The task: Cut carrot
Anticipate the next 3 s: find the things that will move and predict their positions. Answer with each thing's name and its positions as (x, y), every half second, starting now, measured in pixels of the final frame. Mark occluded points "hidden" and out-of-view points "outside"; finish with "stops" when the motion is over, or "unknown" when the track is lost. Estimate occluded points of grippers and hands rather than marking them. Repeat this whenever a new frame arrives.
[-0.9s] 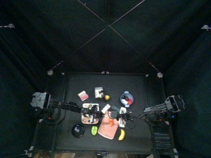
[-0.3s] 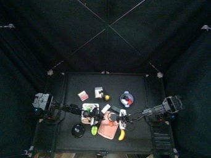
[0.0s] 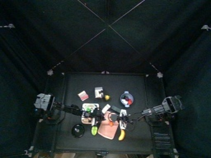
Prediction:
orange toy carrot tip: (111, 124) (111, 124) (110, 123) (110, 123) (110, 123) (109, 132) (109, 135)

